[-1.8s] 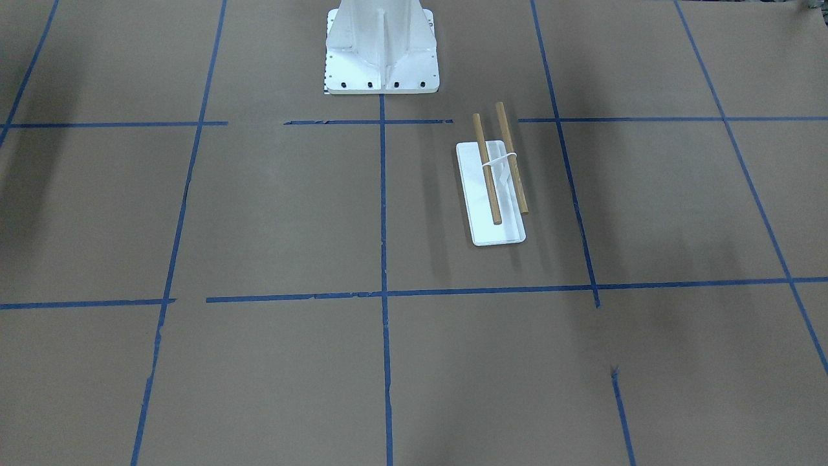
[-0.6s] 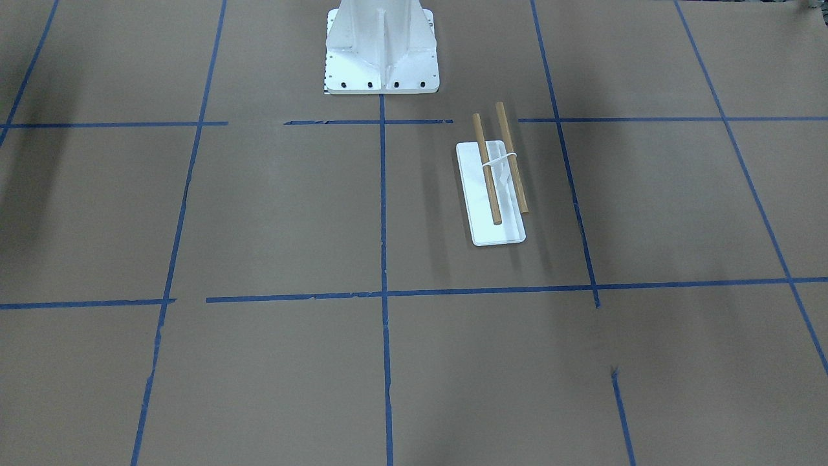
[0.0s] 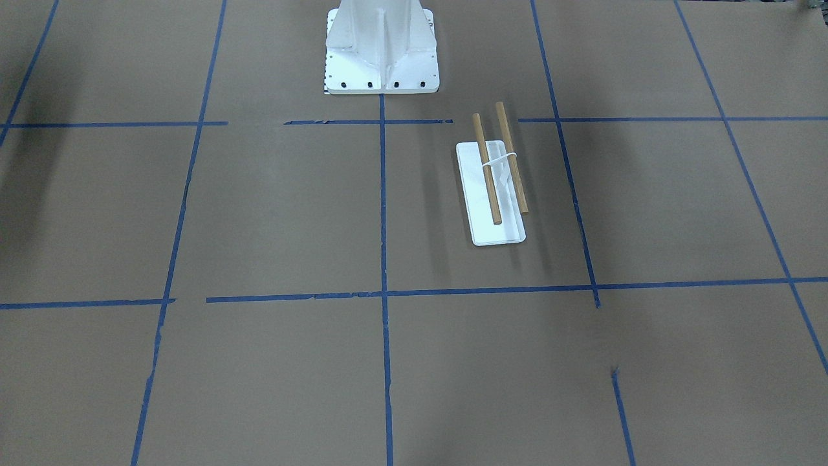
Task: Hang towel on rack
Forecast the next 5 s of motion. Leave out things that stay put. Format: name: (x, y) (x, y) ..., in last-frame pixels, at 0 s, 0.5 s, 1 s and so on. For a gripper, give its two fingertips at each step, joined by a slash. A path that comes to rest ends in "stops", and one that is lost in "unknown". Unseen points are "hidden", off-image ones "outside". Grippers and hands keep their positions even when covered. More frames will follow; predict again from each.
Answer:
purple towel: hidden hidden hidden hidden hidden hidden hidden hidden hidden (284, 238) (325, 209)
robot's left gripper: outside outside outside outside outside outside outside outside (763, 225)/(705, 206) (546, 192)/(514, 189) (454, 180)/(422, 183)
robot's right gripper: outside outside outside outside outside outside outside (18, 231)/(17, 232) (176, 216)/(175, 217) (298, 176)/(297, 176) (352, 128)/(351, 129)

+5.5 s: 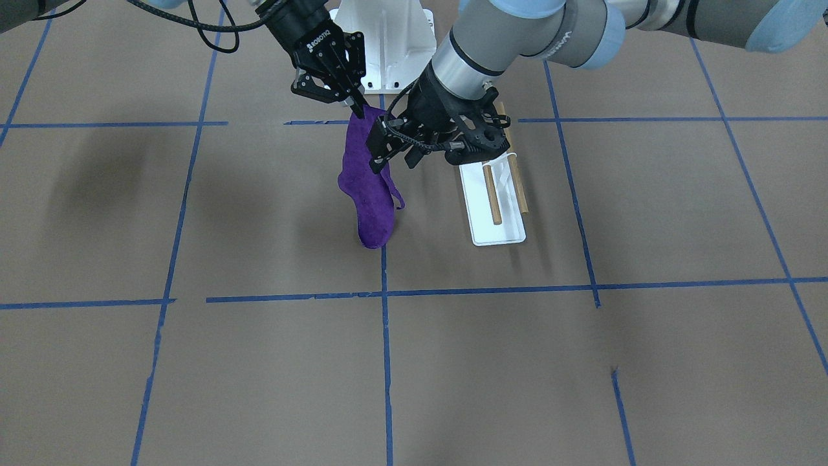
purple towel: (369, 179) (367, 174) (365, 170) (370, 167) (409, 172) (448, 178) (486, 184) (495, 180) stops
robot's left gripper: (408, 164)/(375, 168) (393, 160)/(363, 163) (377, 159)/(375, 160) (378, 159)/(377, 159) (403, 152)/(402, 152) (447, 145)/(446, 144) (513, 159)/(512, 159) (542, 168)/(540, 168) (551, 175)/(550, 175) (558, 183)/(557, 183) (595, 194)/(564, 184)
robot's right gripper: (367, 115)/(366, 116) (369, 108)/(369, 109) (369, 107)/(368, 108) (370, 106)/(365, 111) (335, 119)/(302, 151) (254, 175)/(208, 208) (153, 210)/(97, 238) (72, 212)/(11, 239) (52, 213)/outside (47, 212)/outside (12, 205)/outside

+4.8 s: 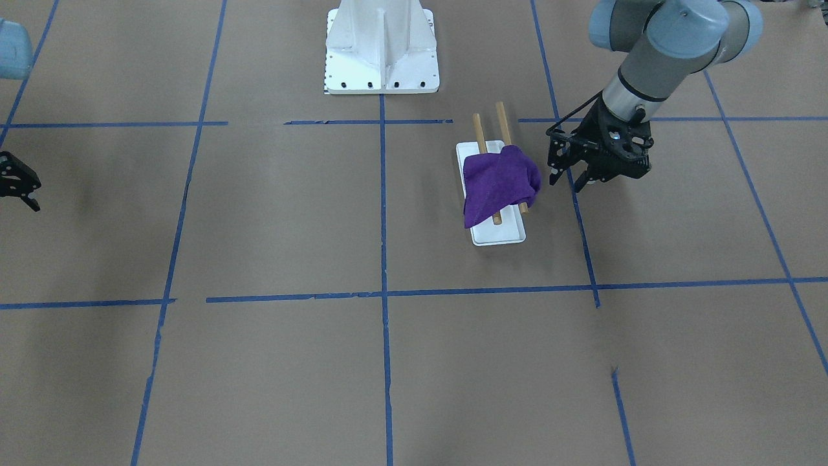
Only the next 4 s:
robot's left gripper: (571, 188)/(555, 183) (668, 202)/(618, 187) (801, 195)/(748, 187) outside outside stops
robot's right gripper: (37, 208)/outside outside outside outside stops

